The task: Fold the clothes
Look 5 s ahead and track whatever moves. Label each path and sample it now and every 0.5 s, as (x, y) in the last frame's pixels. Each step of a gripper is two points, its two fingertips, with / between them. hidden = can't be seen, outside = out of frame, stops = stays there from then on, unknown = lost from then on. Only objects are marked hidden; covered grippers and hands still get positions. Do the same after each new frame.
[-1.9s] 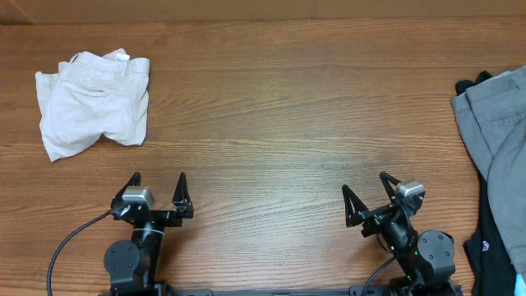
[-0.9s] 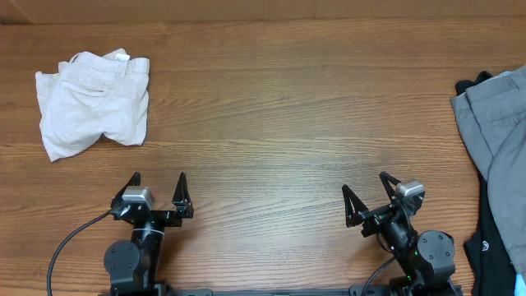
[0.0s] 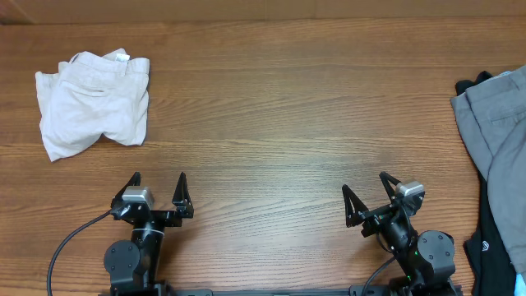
robot's left gripper: (140, 174)/(182, 173) (140, 174)/(182, 173) (158, 167)/(193, 174) (122, 158)/(175, 167) (126, 119)/(172, 115) (144, 121)/(185, 119) (150, 123)/(190, 122) (153, 126)/(192, 124) stops
robot's right gripper: (344, 187)/(380, 174) (343, 188)/(379, 175) (326, 208)/(354, 181) (338, 183)/(371, 165) (337, 122)/(373, 124) (454, 62)/(484, 93) (463, 68)/(489, 94) (464, 87)/(483, 104) (469, 89)/(484, 101) (468, 108)/(469, 109) (445, 106)/(473, 125)

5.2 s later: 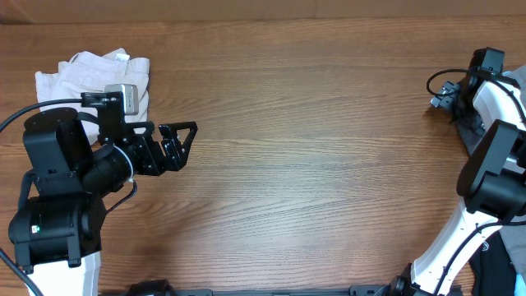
gray shorts: (503, 145) (503, 145) (503, 145) (503, 145) (503, 145) (503, 145) (503, 145) (485, 144) (441, 144) (396, 143) (364, 142)
robot's right gripper: (443, 104)/(475, 125) (446, 97)/(483, 109) (444, 97)/(482, 105) (459, 107)/(496, 117) (452, 109)/(487, 120) (444, 109)/(479, 118) (449, 109)/(472, 116) (461, 117)/(461, 117) (480, 75)/(480, 76) (359, 68)/(359, 68) (268, 118)/(279, 112)

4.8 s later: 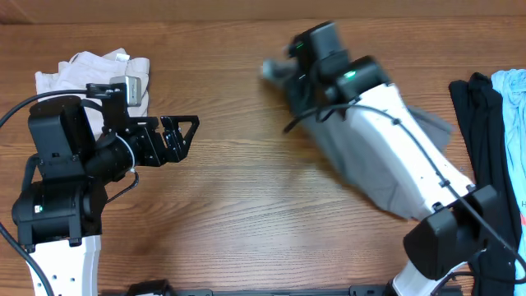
gray shorts: (370, 143) (354, 140) (345, 139) (345, 139) (345, 139) (345, 139) (345, 138) (349, 137) (355, 135) stops
robot's left gripper: (157, 121)/(195, 119) (150, 125)/(190, 121) (153, 133)/(192, 127) (154, 133)/(192, 128) (153, 133)/(192, 129) (153, 132)/(192, 129) (154, 132)/(193, 128) (153, 132)/(192, 128) (151, 131)/(190, 126) (168, 132)/(209, 133) (199, 127)/(234, 134)
robot's right gripper: (288, 98)/(295, 96) (283, 125)/(308, 116) (347, 148)/(372, 155) (390, 166)/(411, 186) (410, 170)/(432, 198) (406, 193)/(420, 217) (395, 206)/(395, 206) (424, 164)/(424, 164) (445, 70)/(445, 70) (433, 57)/(440, 74) (437, 66)/(436, 91)

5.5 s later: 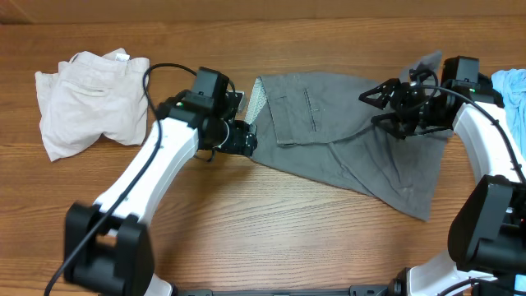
gray shorts: (356, 135) (349, 140) (342, 146) (340, 150) (340, 151) (338, 146) (334, 143) (321, 146) (308, 156) (301, 161) (300, 162)
robot's left gripper: (225, 141)/(254, 144) (231, 151)/(250, 150) (235, 165)/(235, 165) (221, 185)/(221, 185) (222, 183)/(222, 183) (222, 183)/(222, 183) (220, 185)/(221, 185) (204, 183)/(205, 182) (182, 192)/(182, 192) (185, 208)/(193, 207) (188, 154)/(213, 151)
robot's right gripper: (359, 99)/(371, 119) (357, 105)/(371, 125) (355, 124)/(368, 142) (308, 160)/(328, 170) (288, 154)/(298, 160) (284, 81)/(285, 82) (311, 69)/(328, 88) (367, 104)/(387, 129) (363, 153)/(380, 167) (351, 200)/(352, 201) (356, 208)/(356, 208)

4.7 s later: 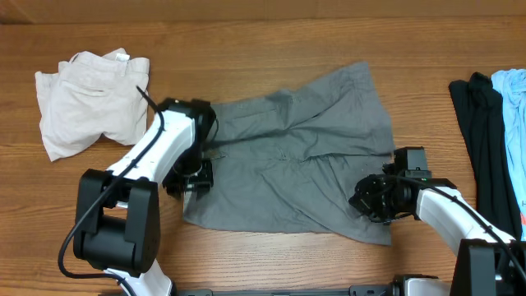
gray shorts: (301, 162) (300, 162) (300, 163) (294, 157) (283, 141) (286, 147) (292, 149) (293, 150) (293, 150) (290, 150) (283, 150)
robot's left gripper: (179, 197)/(197, 196) (192, 129)/(227, 127) (200, 123)/(223, 120) (218, 106)/(218, 106) (175, 65)/(179, 62) (161, 91)/(191, 77) (188, 131)/(211, 123) (196, 149)/(215, 147) (209, 143)/(218, 143) (207, 143)/(207, 143) (188, 147)/(188, 147)
robot's right gripper: (352, 204)/(352, 204) (356, 208)/(356, 208) (356, 208)/(356, 208) (356, 208)/(356, 208) (356, 208)/(356, 208) (353, 200)/(360, 209) (369, 172)/(385, 189) (368, 184)/(386, 199) (368, 183)/(386, 198) (372, 180)/(386, 192) (371, 184)/(386, 197)

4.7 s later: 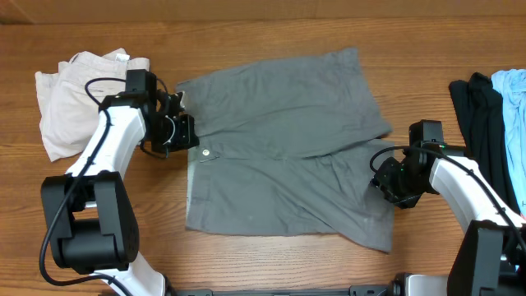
robot's right gripper: (371, 185)/(385, 197) (376, 183)/(383, 189) (381, 177)/(387, 182) (387, 186)/(389, 188) (366, 177)/(367, 178) (382, 184)/(382, 184) (377, 179)/(377, 179) (376, 170)/(376, 170) (379, 159)/(379, 159) (368, 166)/(368, 166) (373, 167)/(373, 167)

